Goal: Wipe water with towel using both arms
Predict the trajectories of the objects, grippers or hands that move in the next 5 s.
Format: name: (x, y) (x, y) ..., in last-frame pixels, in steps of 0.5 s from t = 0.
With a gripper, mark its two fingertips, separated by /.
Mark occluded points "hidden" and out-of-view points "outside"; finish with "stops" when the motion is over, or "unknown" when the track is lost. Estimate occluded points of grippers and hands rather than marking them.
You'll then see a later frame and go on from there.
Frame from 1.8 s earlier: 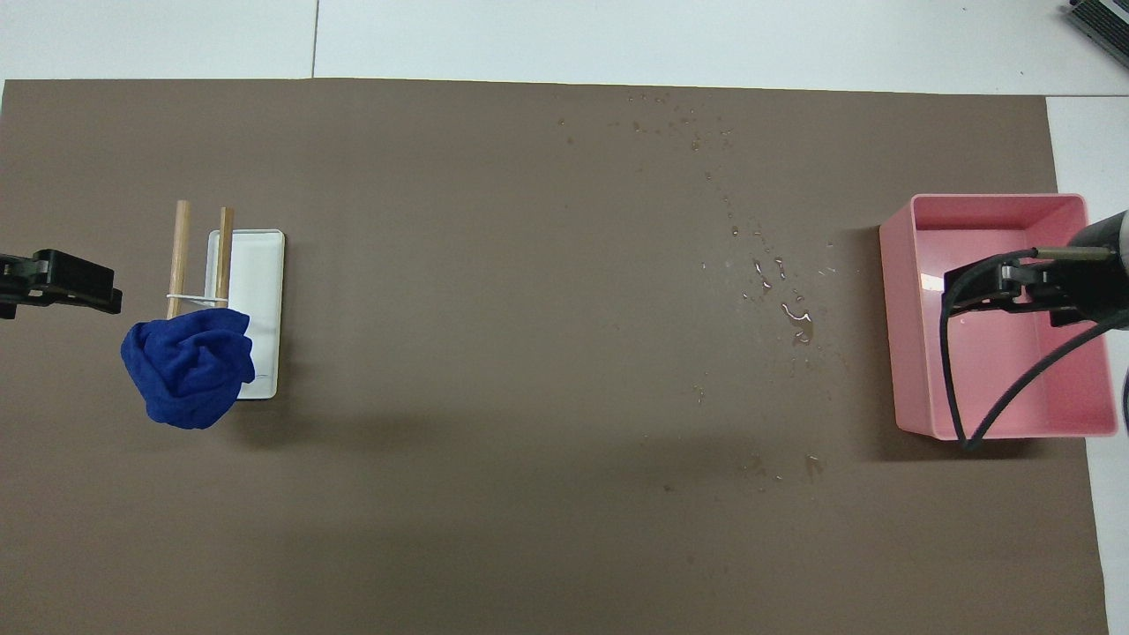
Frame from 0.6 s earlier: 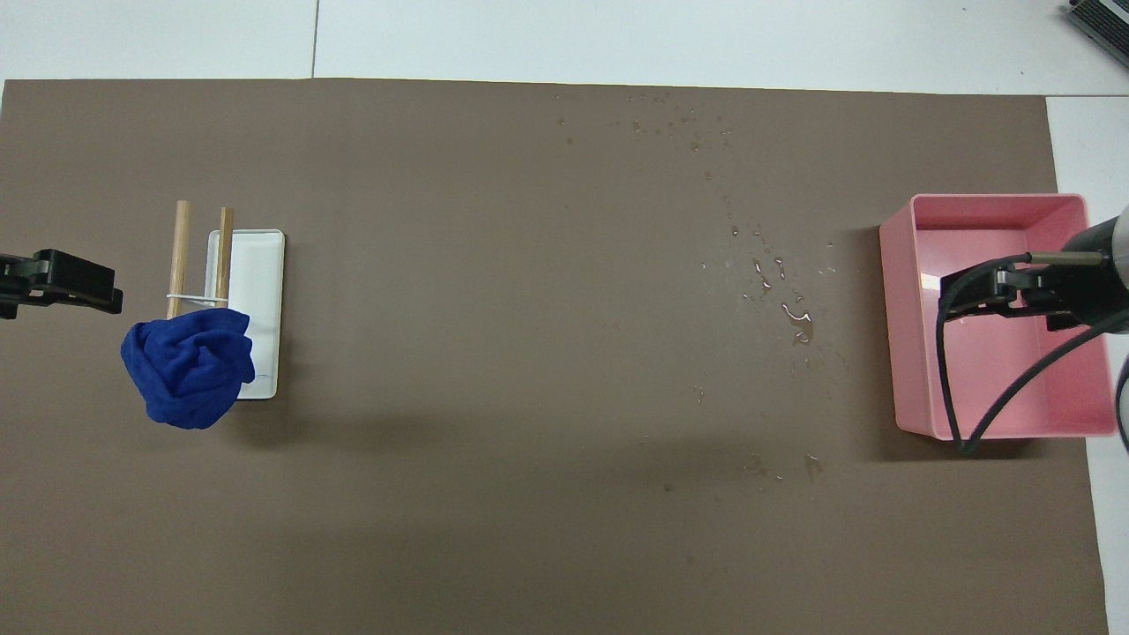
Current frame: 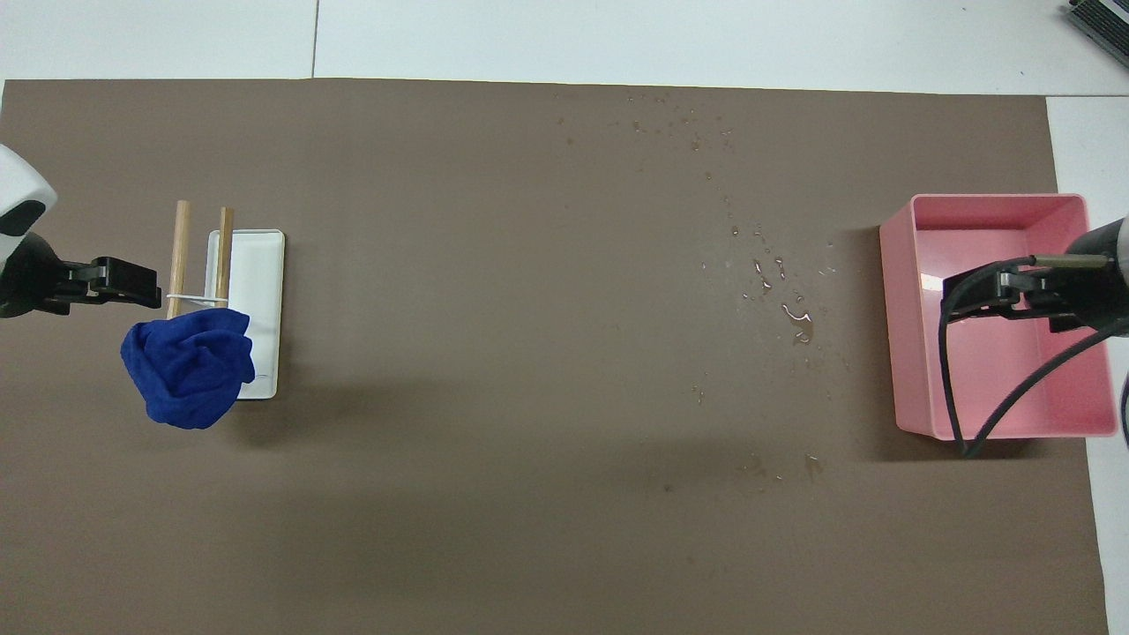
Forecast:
blue towel: (187, 367) (187, 367) (188, 368) (191, 369) (190, 360) (243, 340) (354, 333) (447, 352) (508, 354) (560, 327) (580, 308)
robot's left gripper: (148, 294)/(62, 302) (191, 328)/(114, 335) (197, 339)/(129, 344) (172, 348)/(153, 349) (156, 349)/(141, 350) (222, 320)/(207, 326) (331, 311)/(318, 321) (430, 331)/(420, 344) (501, 327)/(496, 344) (543, 300)/(542, 318) (557, 280)/(558, 299)
robot's right gripper: (1051, 321)/(948, 312) (1049, 321)/(947, 313) (1049, 321)/(947, 313) (1049, 321)/(947, 313) (1048, 322)/(945, 313) (1023, 327)/(923, 304) (905, 345)/(832, 277) (769, 340)/(740, 248) (684, 331)/(669, 239) (628, 348)/(620, 259) (581, 349)/(576, 277)

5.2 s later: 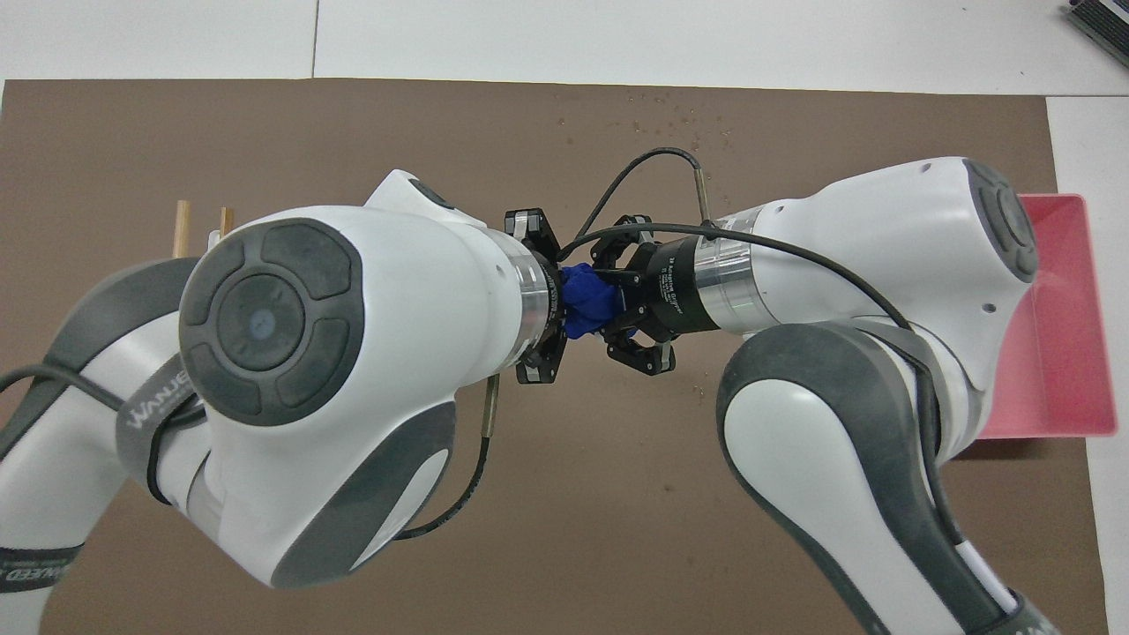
blue towel: (587, 300) (592, 296) (639, 254) (748, 207) (779, 216) (776, 250) (780, 291) (793, 332) (802, 387) (817, 416) (895, 407)
robot's left gripper: (558, 279)/(560, 297) (560, 275)/(561, 300) (522, 254)/(509, 347) (414, 244)/(381, 328) (285, 243)/(227, 313) (158, 285)/(70, 324) (76, 312)/outside (29, 314)/outside (58, 305)/outside (84, 309)/outside (94, 305)/outside
robot's right gripper: (582, 330)/(575, 288) (583, 312)/(580, 290) (660, 252)/(658, 231) (775, 183)/(769, 167) (810, 183)/(800, 173) (783, 228)/(773, 219) (785, 281)/(775, 273) (816, 338)/(804, 330) (832, 409)/(820, 401) (854, 416)/(841, 407) (976, 378)/(959, 368)

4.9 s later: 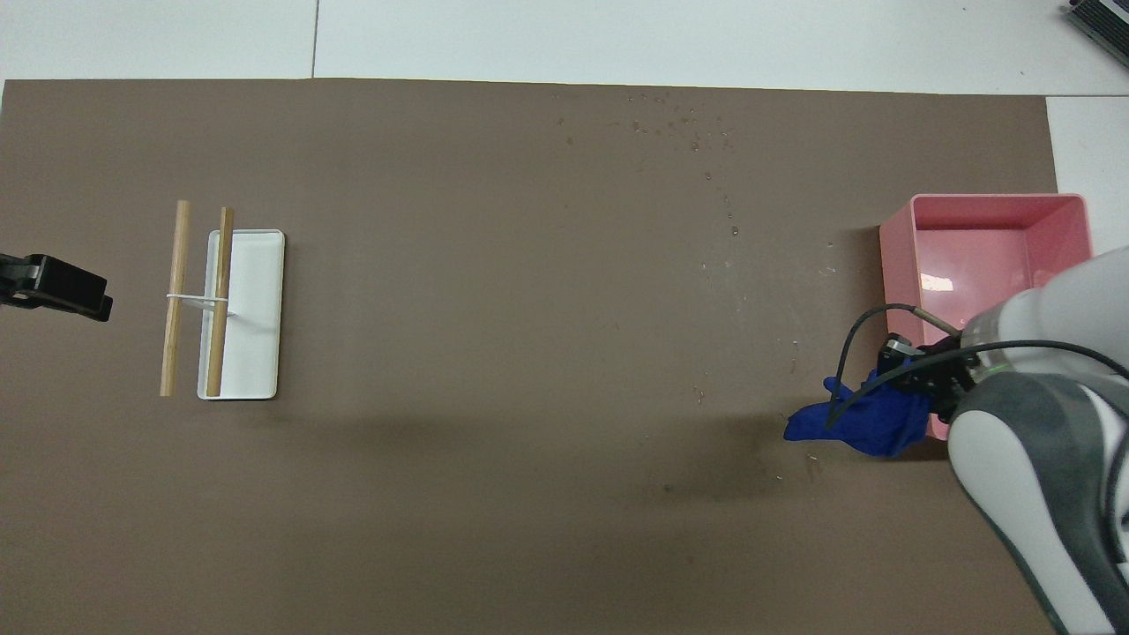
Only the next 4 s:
blue towel: (868, 416) (1033, 359) (1026, 361) (976, 379) stops
robot's left gripper: (95, 305)/outside (95, 307)/outside (94, 306)/outside (101, 299)/outside (121, 285)/(19, 286) (130, 285)/(29, 286) (133, 289)/(33, 290) stops
robot's right gripper: (954, 385)/(937, 374) (1089, 330)/(1069, 325) (1056, 344)/(1039, 341) (1024, 375)/(993, 370) (1076, 354)/(1003, 342) (1054, 329)/(970, 316) (1016, 301)/(920, 282) (1035, 292)/(937, 271) (1040, 312)/(940, 300)

